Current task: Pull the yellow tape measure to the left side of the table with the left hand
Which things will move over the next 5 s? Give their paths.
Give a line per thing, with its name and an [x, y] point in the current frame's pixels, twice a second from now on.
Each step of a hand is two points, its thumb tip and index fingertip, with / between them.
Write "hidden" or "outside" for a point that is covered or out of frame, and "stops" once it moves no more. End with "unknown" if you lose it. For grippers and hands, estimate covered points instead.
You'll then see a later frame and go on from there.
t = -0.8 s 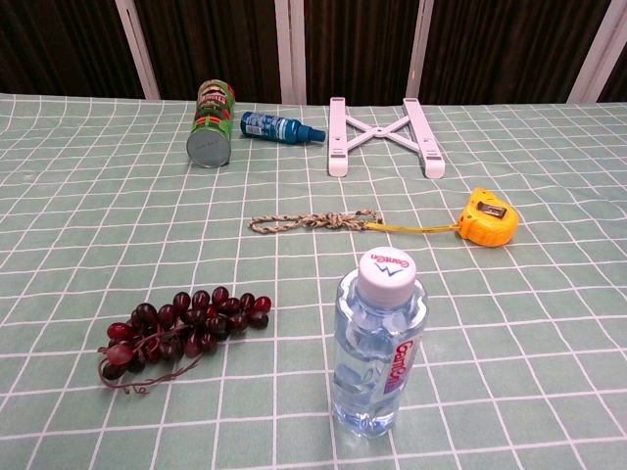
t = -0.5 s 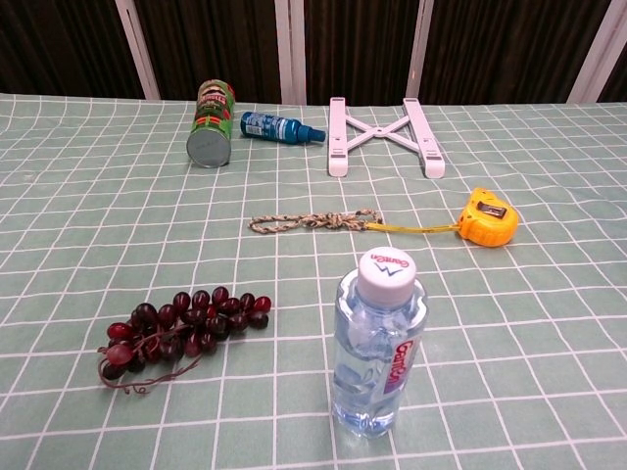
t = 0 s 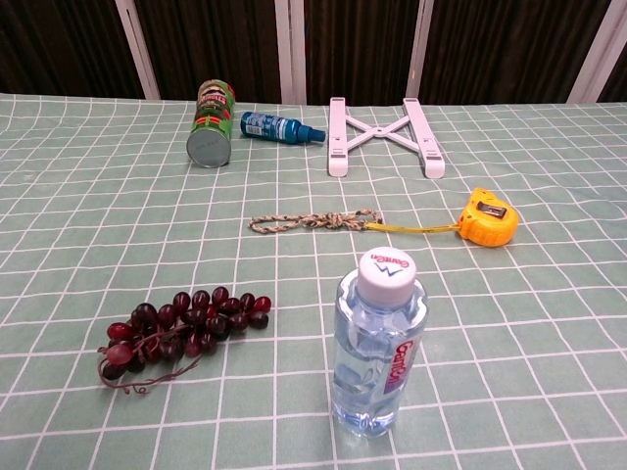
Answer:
yellow tape measure: [484, 219] [484, 219] [484, 219] [484, 219] [484, 219] [484, 219] [484, 219] [484, 219] [484, 219] [457, 219] [351, 218]
knotted braided rope loop: [317, 221] [317, 221] [317, 221] [317, 221] [317, 221] [317, 221] [317, 221] [317, 224] [315, 223] [286, 197] [180, 171]
left robot hand: outside outside [154, 177]/[173, 134] [204, 193]/[218, 161] [249, 214]/[258, 194] [265, 230]/[271, 217] [267, 234]/[272, 224] [264, 232]/[267, 226] [263, 226]/[266, 221] [230, 187]/[233, 183] [113, 151]/[117, 145]

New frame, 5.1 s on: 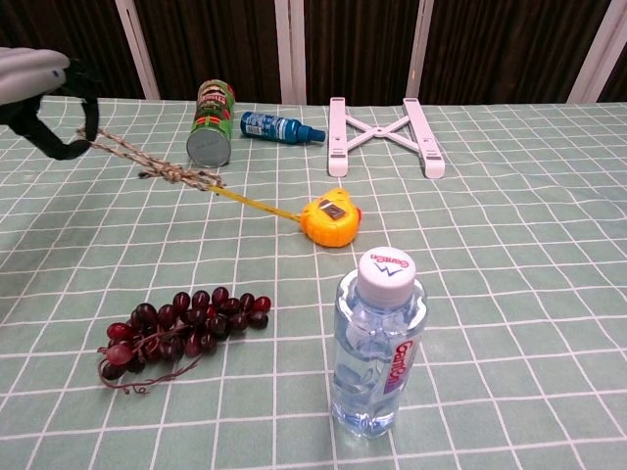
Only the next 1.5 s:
yellow tape measure: [326, 218] [163, 223] [112, 226] [108, 226]
knotted braided rope loop: [155, 165] [31, 171] [6, 213] [7, 222]

